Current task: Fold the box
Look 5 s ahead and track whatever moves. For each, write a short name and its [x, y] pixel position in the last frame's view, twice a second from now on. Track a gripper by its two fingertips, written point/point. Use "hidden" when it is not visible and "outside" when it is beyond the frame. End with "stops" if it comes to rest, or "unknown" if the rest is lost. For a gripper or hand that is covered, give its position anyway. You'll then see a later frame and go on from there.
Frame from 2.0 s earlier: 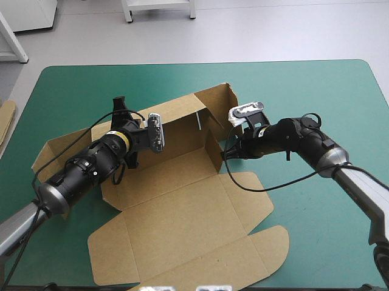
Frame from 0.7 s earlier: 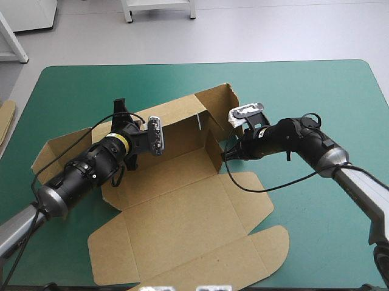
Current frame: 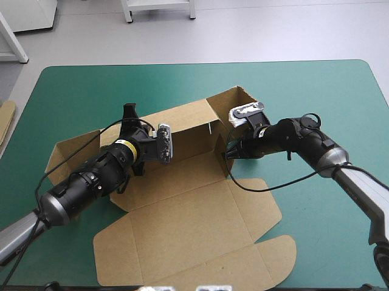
right gripper: [224, 151]/[225, 156] [223, 134]/[225, 139] [217, 96]/[219, 100] [218, 87]/[219, 92] [216, 76]/[218, 81] [218, 87]/[220, 92] [222, 90]/[224, 94] [228, 104]/[230, 108] [229, 119]/[232, 123] [224, 126]/[227, 133] [221, 128]/[225, 141]

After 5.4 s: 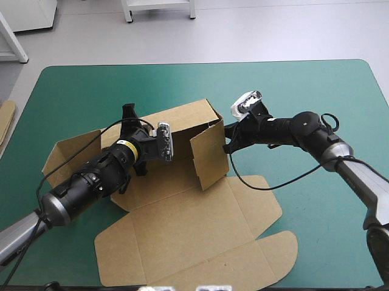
left gripper: [151, 132]/[153, 139] [151, 132]/[153, 139] [151, 132]/[153, 139] [151, 132]/[153, 139] [151, 132]/[153, 139] [150, 132]/[152, 139] [149, 132]/[151, 140] [149, 130]/[154, 147] [151, 129]/[162, 159] [156, 130]/[171, 166] [155, 135]/[175, 173]
right gripper: [219, 130]/[224, 149] [217, 137]/[218, 152] [215, 144]/[213, 155] [214, 142]/[211, 150] [210, 144]/[209, 151] [208, 146]/[213, 152] [206, 146]/[213, 152] [204, 146]/[211, 152] [202, 146]/[209, 152] [200, 147]/[207, 153] [208, 144]/[214, 149]

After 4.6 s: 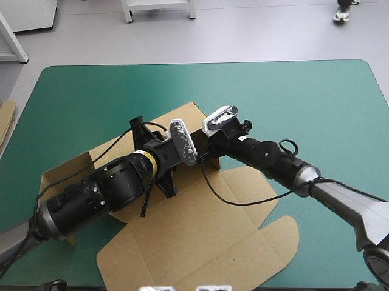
brown cardboard box: [177, 201] [181, 198] [183, 199] [199, 199] [214, 196] [215, 198] stops
left gripper: [157, 131]/[174, 168] [152, 135]/[173, 173] [120, 105]/[138, 131] [91, 97]/[92, 101] [94, 99]/[95, 102] stops
right gripper: [199, 147]/[207, 153] [211, 142]/[217, 148] [215, 141]/[222, 147] [233, 135]/[240, 140] [252, 129]/[260, 133] [245, 124]/[254, 128] [238, 120]/[249, 123] [238, 120]/[249, 123] [239, 120]/[249, 122] [239, 128]/[248, 129] [240, 137]/[247, 136]

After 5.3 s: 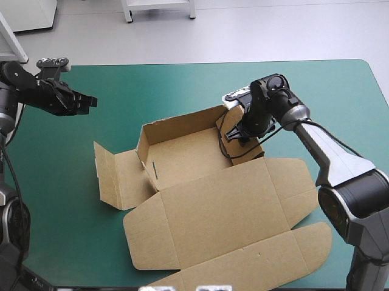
brown cardboard box: [216, 201] [217, 200] [226, 190] [246, 143] [236, 130] [230, 135] [224, 141] [219, 145] [221, 145] [223, 145] [222, 149]
left gripper: [96, 100]/[97, 104] [96, 100]/[97, 104] [97, 99]/[98, 104] [108, 98]/[109, 107] [128, 103]/[128, 108] [136, 100]/[136, 105] [145, 98]/[145, 102] [152, 96]/[152, 100] stops
right gripper: [240, 142]/[247, 141] [243, 141]/[254, 139] [259, 129]/[265, 128] [302, 88]/[307, 91] [303, 73]/[308, 77] [291, 77]/[296, 81] [278, 82]/[283, 85] [268, 86]/[273, 89] [268, 87]/[273, 90] [269, 88]/[273, 91] [265, 91]/[270, 93]

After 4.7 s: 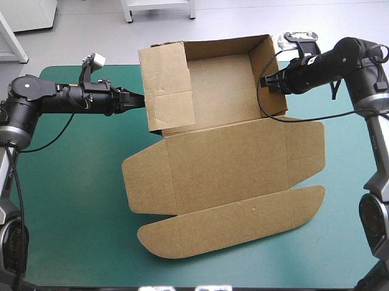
brown cardboard box: [224, 145] [221, 151] [218, 150] [216, 151] [213, 155] [214, 158] [213, 163] [207, 171] [204, 176] [200, 184] [200, 184]
left gripper: [153, 99]/[153, 103] [151, 95]/[151, 100] [154, 96]/[154, 101] [159, 97]/[159, 102] [162, 102]/[161, 106] [157, 106]/[153, 109] [153, 110]/[146, 112] [151, 114]/[144, 116] [152, 118]/[144, 120] [152, 125]/[145, 126] [156, 126]/[142, 127]
right gripper: [269, 88]/[274, 91] [262, 93]/[267, 95] [259, 93]/[264, 96] [254, 96]/[259, 98] [247, 100]/[253, 102] [246, 103]/[252, 105] [246, 107]/[252, 108] [245, 114]/[251, 114] [243, 119]/[249, 119] [241, 128]/[247, 128] [238, 132]/[248, 130]

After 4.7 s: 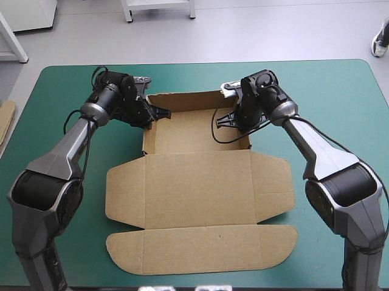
brown cardboard box: [200, 185] [200, 184] [201, 184] [201, 184] [201, 184] [201, 184] [201, 184] [203, 185] [205, 186] [214, 182] [248, 168]
left gripper: [153, 126]/[145, 127] [158, 127]/[141, 127] [163, 127]/[137, 126] [161, 117]/[135, 117] [157, 114]/[135, 118] [132, 138]/[132, 151] [97, 170]/[123, 176] stops
right gripper: [240, 130]/[246, 130] [237, 133]/[248, 131] [234, 134]/[250, 130] [233, 118]/[249, 115] [235, 108]/[249, 105] [244, 109]/[253, 109] [246, 113]/[254, 113] [244, 117]/[252, 117] [243, 121]/[249, 121] [249, 122]/[255, 122] [289, 116]/[295, 116]

